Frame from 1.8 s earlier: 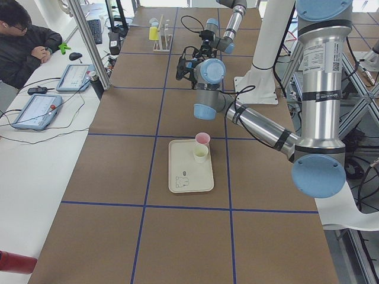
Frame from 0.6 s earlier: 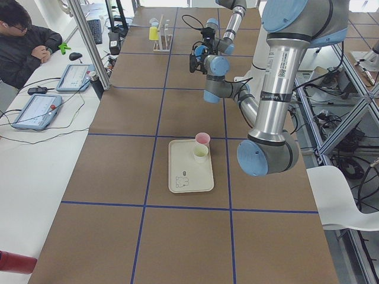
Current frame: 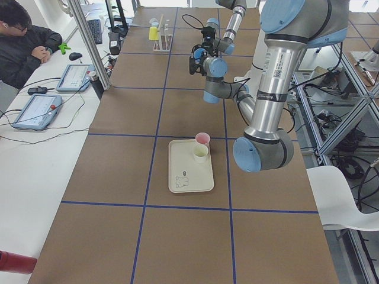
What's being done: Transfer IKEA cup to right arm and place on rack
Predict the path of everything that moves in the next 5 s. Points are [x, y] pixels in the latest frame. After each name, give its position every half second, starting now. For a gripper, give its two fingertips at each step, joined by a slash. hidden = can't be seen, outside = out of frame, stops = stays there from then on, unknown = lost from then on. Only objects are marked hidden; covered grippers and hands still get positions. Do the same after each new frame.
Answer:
light blue cup: [200, 54] [201, 56] [202, 57] [202, 58] [201, 58] [192, 58] [184, 53] [177, 37] [171, 21] [167, 10] [168, 10]
robot's left gripper: [201, 64]/[201, 63] [204, 66]/[204, 65] [205, 67]/[205, 67] [205, 67]/[205, 66] [204, 68]/[204, 65] [200, 78]/[201, 63] [197, 88]/[199, 73] [193, 98]/[196, 83] stops
robot's right gripper: [212, 61]/[198, 60] [212, 61]/[198, 59] [211, 61]/[198, 60] [211, 61]/[198, 60] [207, 62]/[197, 60] [200, 62]/[190, 60] [185, 56]/[176, 54] [177, 40]/[169, 36] [173, 16]/[165, 12] [170, 8]/[163, 6] [170, 7]/[164, 7]

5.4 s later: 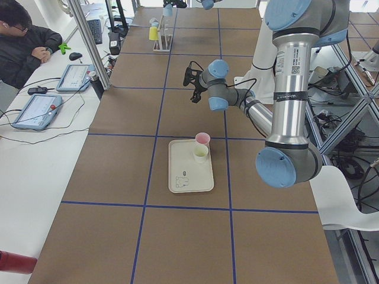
light blue cup: [168, 11] [169, 13] [169, 16] [169, 18] [169, 19] [169, 22] stops
robot's left gripper: [192, 99]/[195, 84] [192, 100]/[195, 85] [192, 101]/[195, 86] [192, 101]/[195, 86] [192, 101]/[195, 86] [192, 102]/[195, 88] [190, 120]/[194, 106] [191, 133]/[195, 119] [195, 154]/[199, 140] [195, 163]/[200, 149] [196, 159]/[197, 157]
robot's right gripper: [171, 8]/[165, 8] [173, 12]/[166, 12] [173, 13]/[166, 14] [172, 13]/[166, 14] [173, 14]/[165, 15] [170, 17]/[161, 16] [174, 29]/[164, 24] [186, 44]/[175, 39] [192, 50]/[180, 47] stops

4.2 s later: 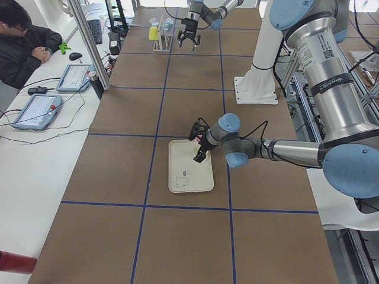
pale green cup: [201, 154] [200, 152] [199, 150] [195, 143] [189, 125] [189, 96] [189, 66] [193, 59] [196, 57] [199, 58] [201, 58]
robot's left gripper: [195, 160]/[200, 146] [196, 162]/[198, 154] [197, 157]/[197, 157] [191, 152]/[191, 151] [184, 121]/[184, 121] [185, 84]/[185, 83] [189, 70]/[189, 70] [192, 66]/[192, 66] [197, 66]/[197, 65] [201, 69]/[201, 68] [202, 69]/[202, 69]
robot's right gripper: [193, 51]/[181, 48] [194, 51]/[182, 49] [194, 52]/[182, 49] [195, 53]/[183, 51] [201, 59]/[188, 57] [206, 65]/[193, 63] [208, 66]/[195, 64] stops

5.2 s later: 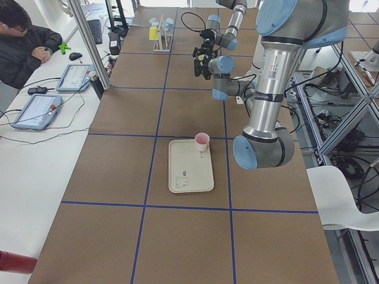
pale green cup: [202, 59] [202, 58] [201, 58] [191, 57] [180, 51] [175, 35] [170, 18] [167, 12] [167, 13] [167, 15] [167, 18]
robot's left gripper: [202, 69]/[202, 69] [202, 68]/[202, 68] [202, 71]/[202, 62] [196, 87]/[197, 72] [192, 106]/[195, 91] stops
robot's right gripper: [209, 66]/[197, 64] [208, 65]/[198, 64] [206, 66]/[196, 64] [196, 64]/[187, 61] [184, 55]/[176, 52] [177, 36]/[168, 31] [172, 15]/[165, 11] [170, 7]/[163, 5] [170, 11]/[163, 10] [170, 12]/[163, 12] [170, 13]/[164, 13]

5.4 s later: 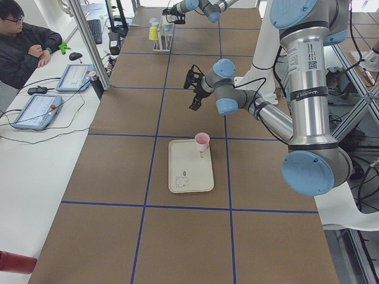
pale green cup: [167, 20] [167, 23] [167, 26] [168, 27] stops
pink cup: [202, 141] [202, 141] [202, 141] [202, 141] [202, 141] [202, 141] [202, 141] [202, 141] [200, 140] [199, 138] [198, 115]
robot's left gripper: [191, 108]/[195, 93] [191, 108]/[195, 93] [191, 108]/[195, 93] [191, 108]/[195, 93] [189, 119]/[194, 105] [189, 137]/[194, 123] [194, 148]/[198, 133] [199, 151]/[201, 137] [199, 146]/[199, 145] [198, 143]/[199, 143] [195, 130]/[195, 130]
robot's right gripper: [170, 15]/[164, 15] [170, 17]/[164, 17] [171, 19]/[164, 19] [171, 19]/[162, 19] [172, 26]/[163, 22] [178, 39]/[168, 32] [187, 50]/[177, 43] [189, 51]/[179, 45] [189, 51]/[179, 45] [189, 52]/[179, 46] [192, 58]/[181, 52]

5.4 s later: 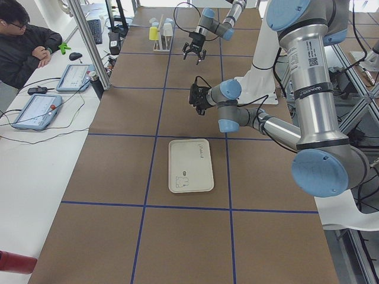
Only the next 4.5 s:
pink cup: [197, 98] [199, 84] [201, 71] [202, 57] [205, 57] [206, 57] [206, 58] stops
robot's left gripper: [195, 108]/[195, 107] [194, 80]/[194, 79] [199, 69]/[199, 68] [202, 65]/[202, 65] [206, 66]/[206, 65] [206, 66]/[206, 66] [205, 67]/[206, 67] [205, 67]/[205, 67] [205, 69]/[205, 64] [201, 78]/[202, 63]
robot's right gripper: [196, 64]/[185, 59] [204, 68]/[192, 65] [211, 66]/[198, 64] [214, 66]/[200, 63] [214, 66]/[200, 63] [214, 65]/[200, 63] [214, 65]/[200, 63] [214, 65]/[201, 63] [212, 66]/[202, 64] [210, 66]/[200, 64]

